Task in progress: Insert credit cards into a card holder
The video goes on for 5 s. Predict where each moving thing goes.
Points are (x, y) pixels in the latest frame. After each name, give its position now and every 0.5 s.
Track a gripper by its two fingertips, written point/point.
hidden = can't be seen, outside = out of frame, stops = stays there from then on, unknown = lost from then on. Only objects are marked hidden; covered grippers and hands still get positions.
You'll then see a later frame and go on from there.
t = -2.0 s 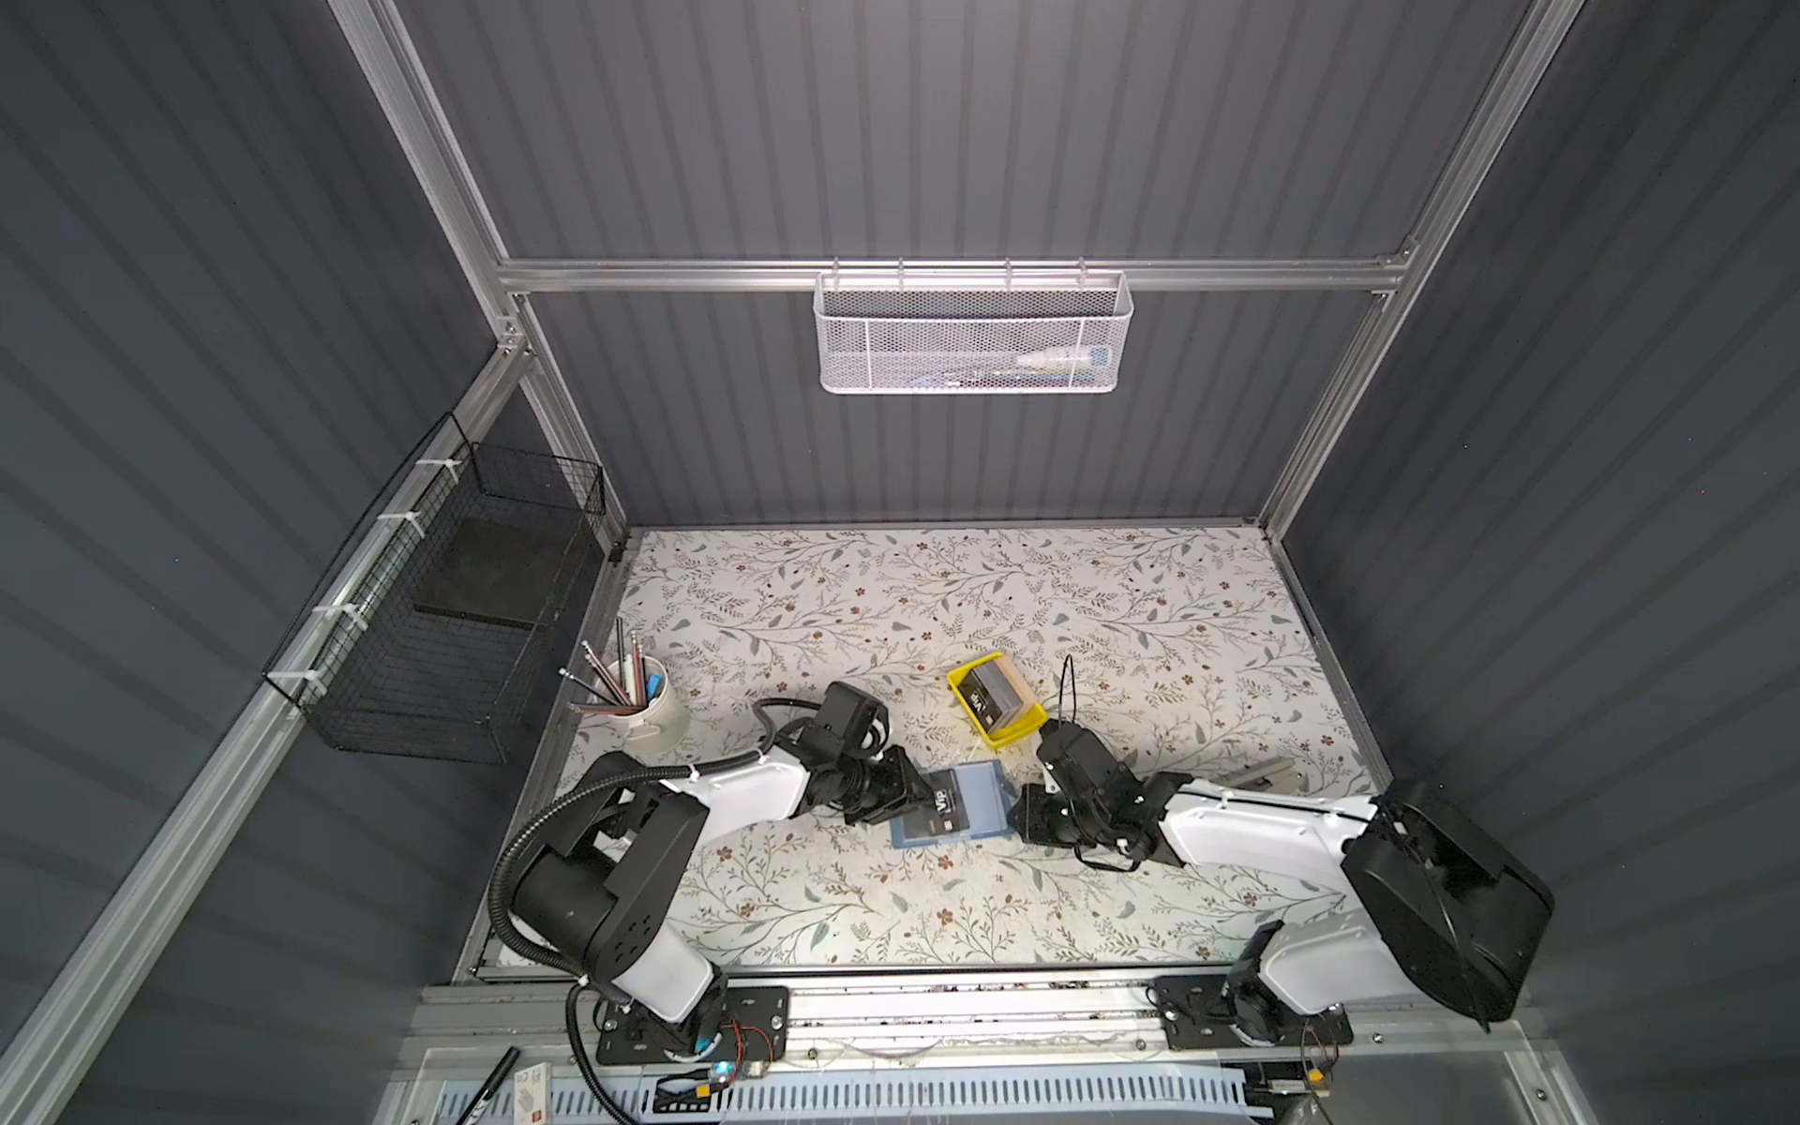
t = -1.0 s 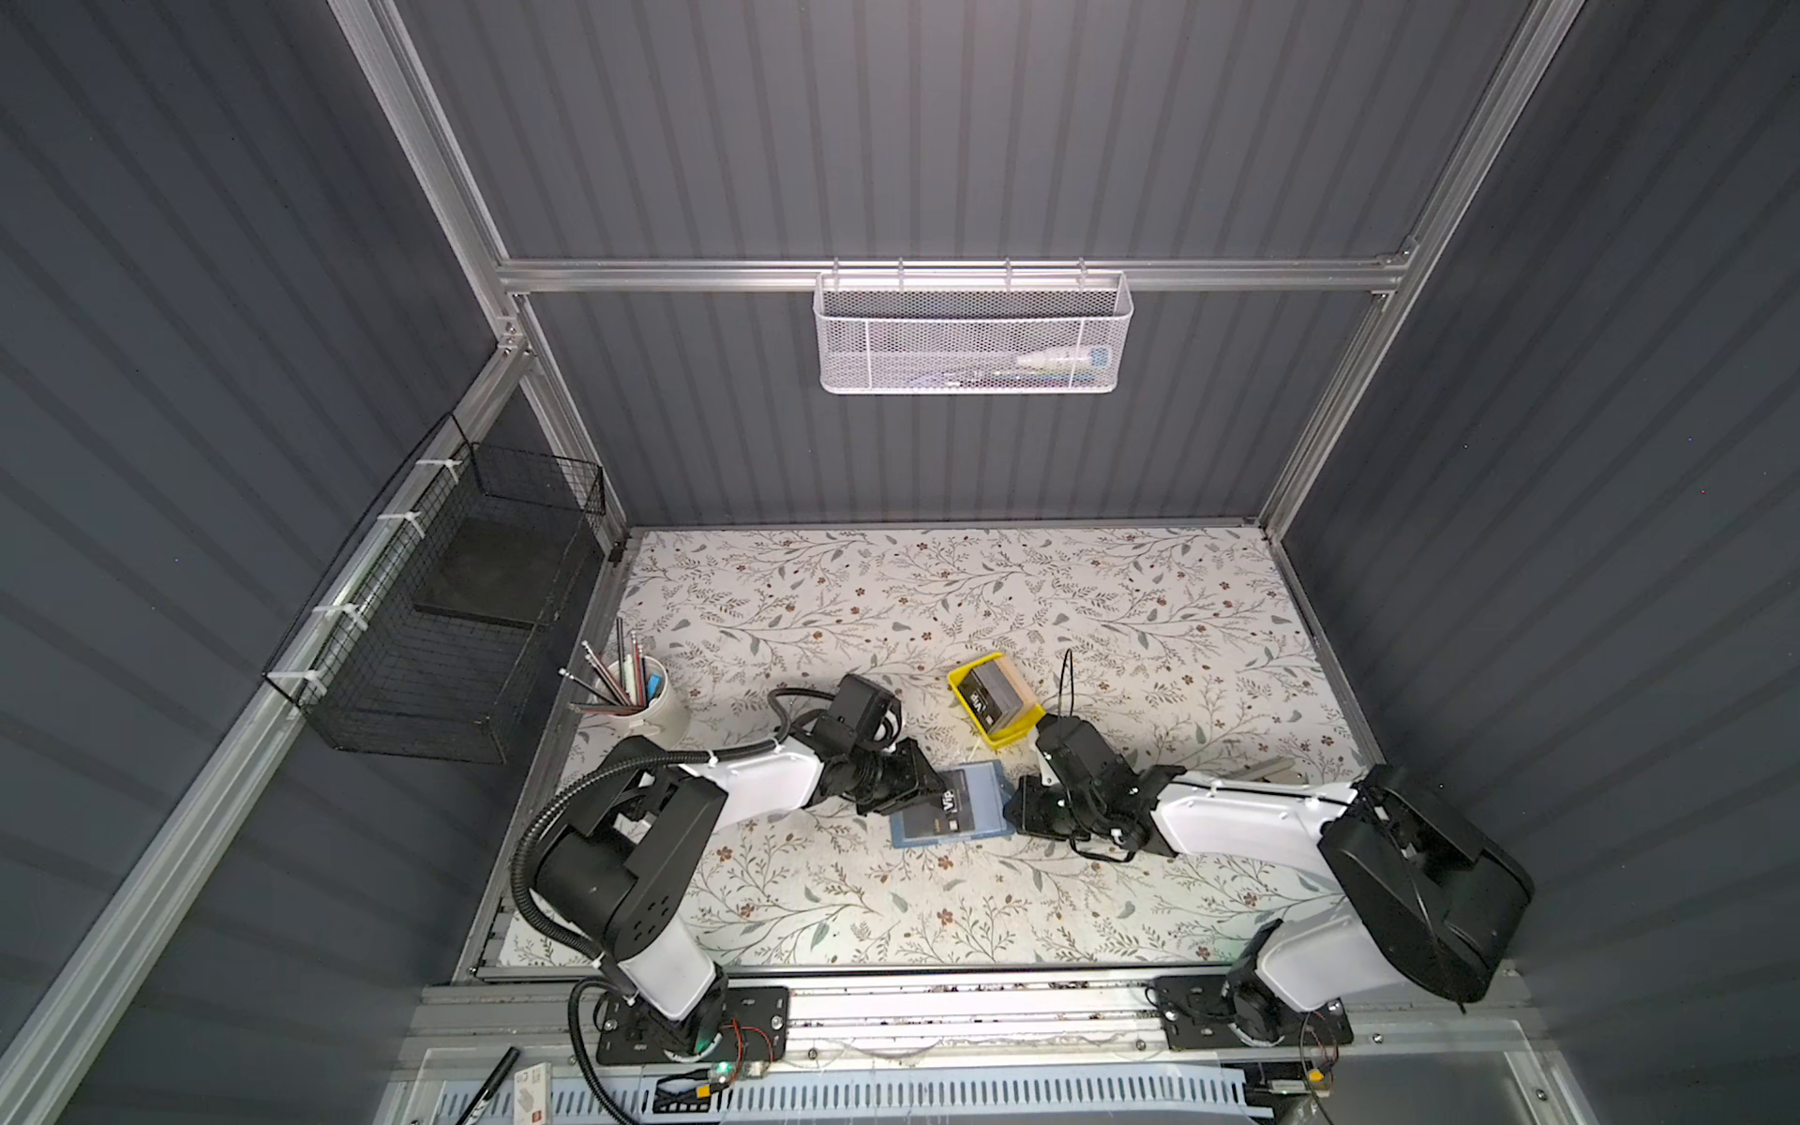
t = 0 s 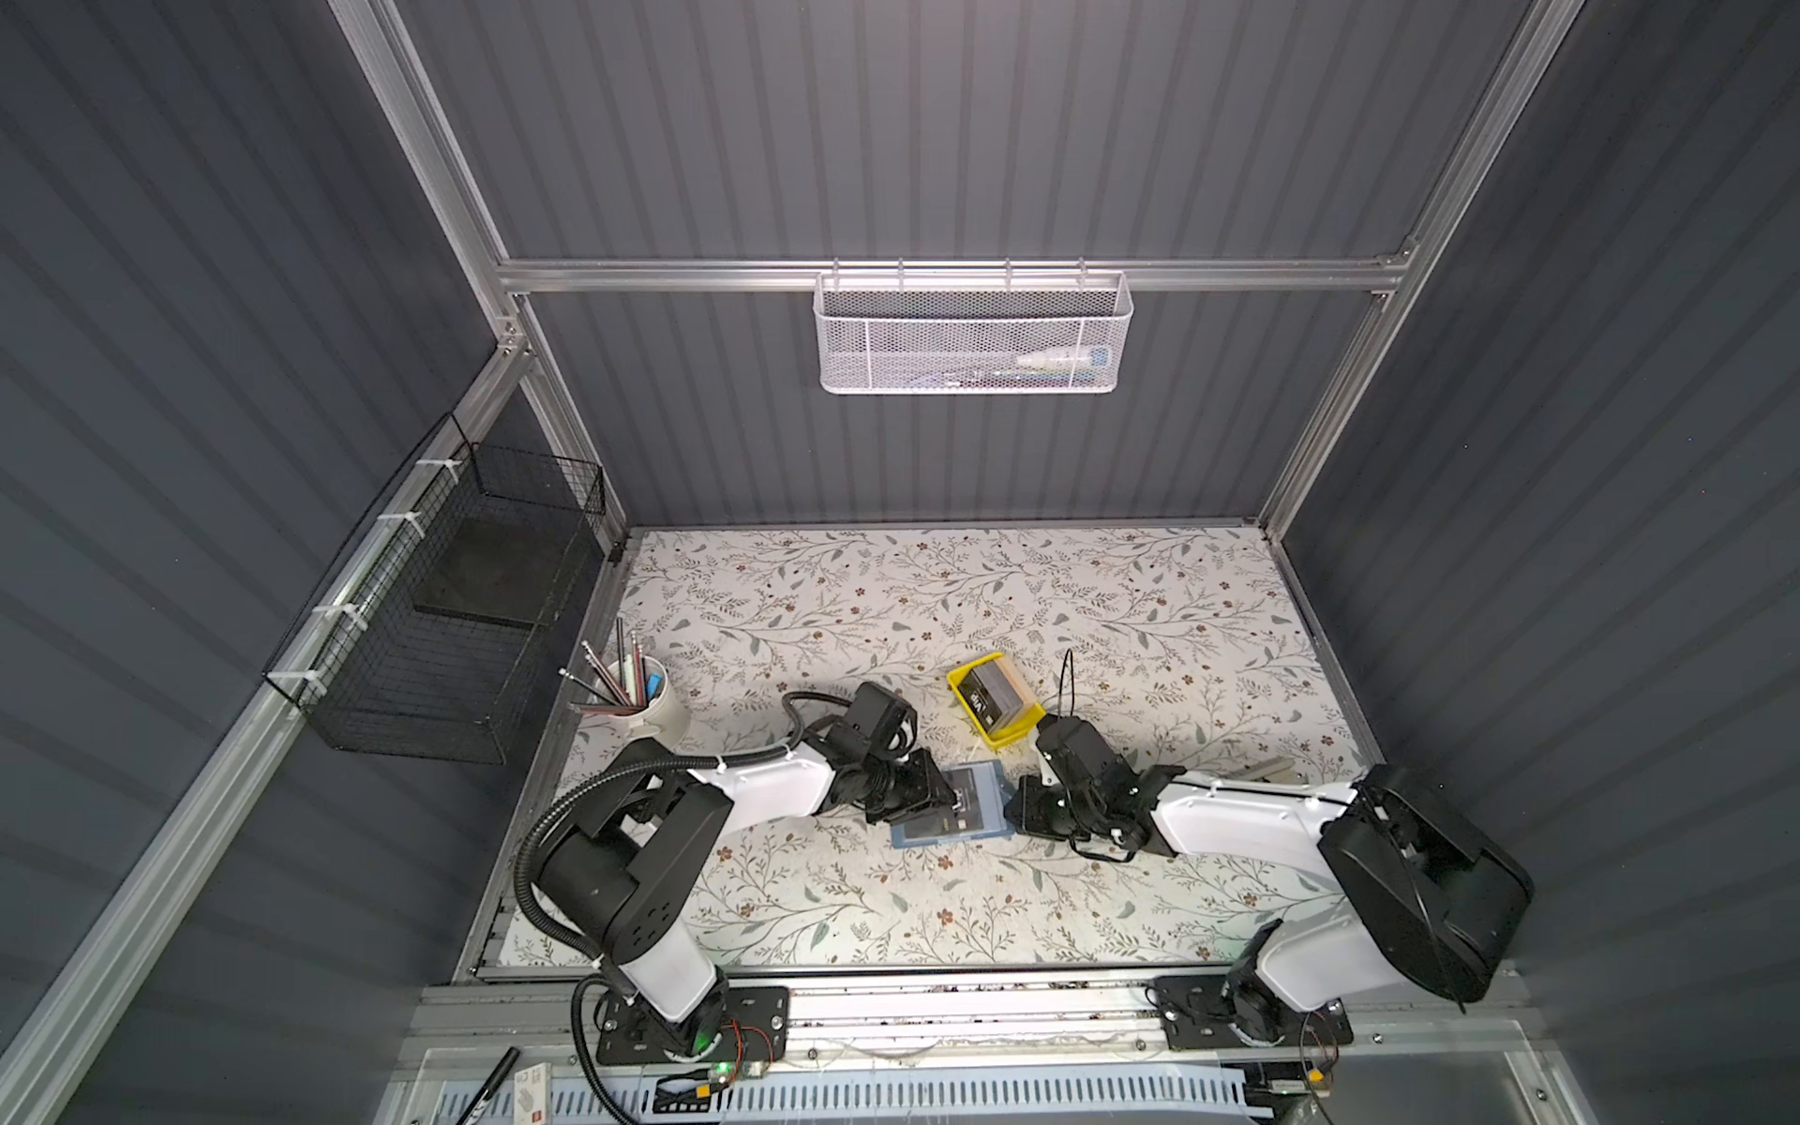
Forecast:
robot's left gripper: (938, 807)/(954, 800) (948, 805)/(964, 798) (953, 804)/(969, 796) (950, 809)/(966, 802) (924, 800)/(943, 795) (895, 811)/(917, 804) (883, 824)/(912, 815) (890, 820)/(920, 811) (901, 816)/(928, 808) (935, 809)/(964, 803) (950, 812)/(985, 805)

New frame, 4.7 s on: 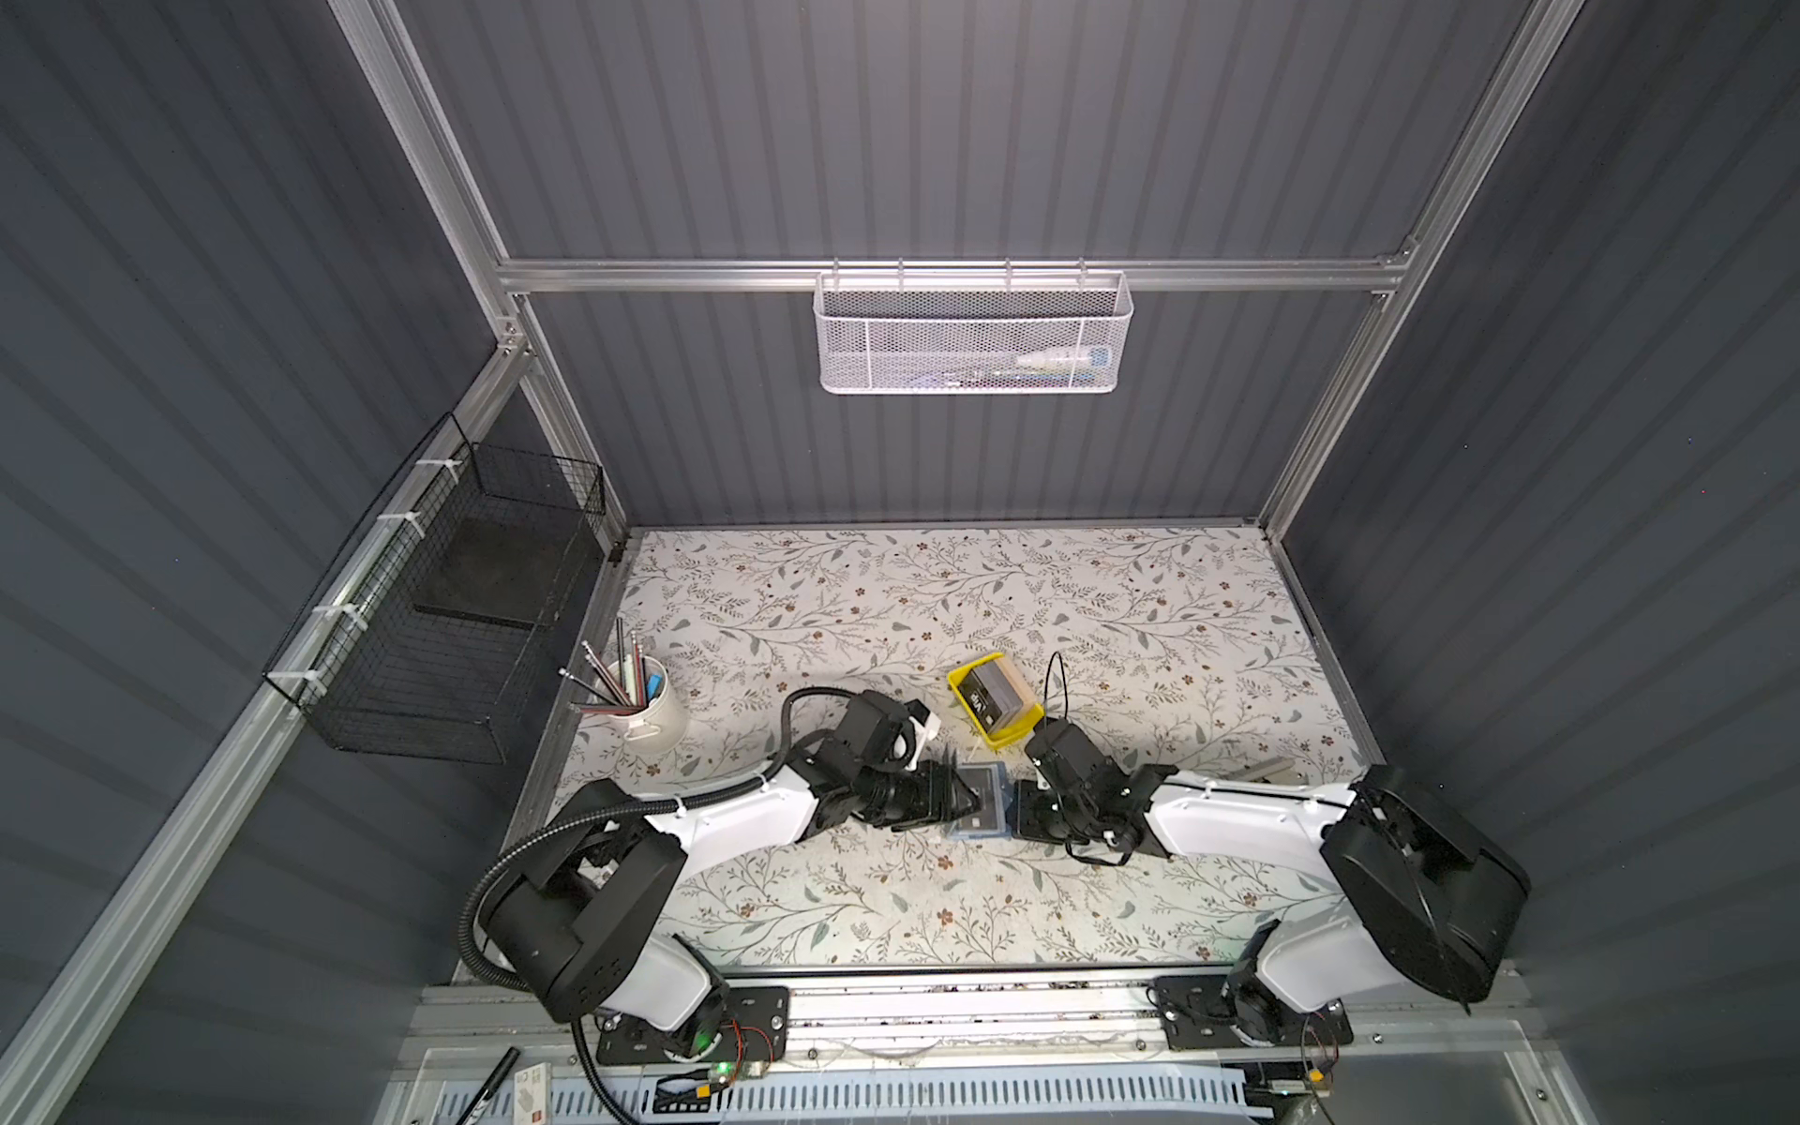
robot's right gripper: (1006, 816)/(1012, 817) (1004, 815)/(1015, 816) (1001, 788)/(1018, 790) (1012, 775)/(1024, 777) (1012, 773)/(1021, 773) (1014, 773)/(1019, 774) (1020, 777)/(1020, 777) (1005, 780)/(1005, 780) (988, 784)/(988, 784) stops

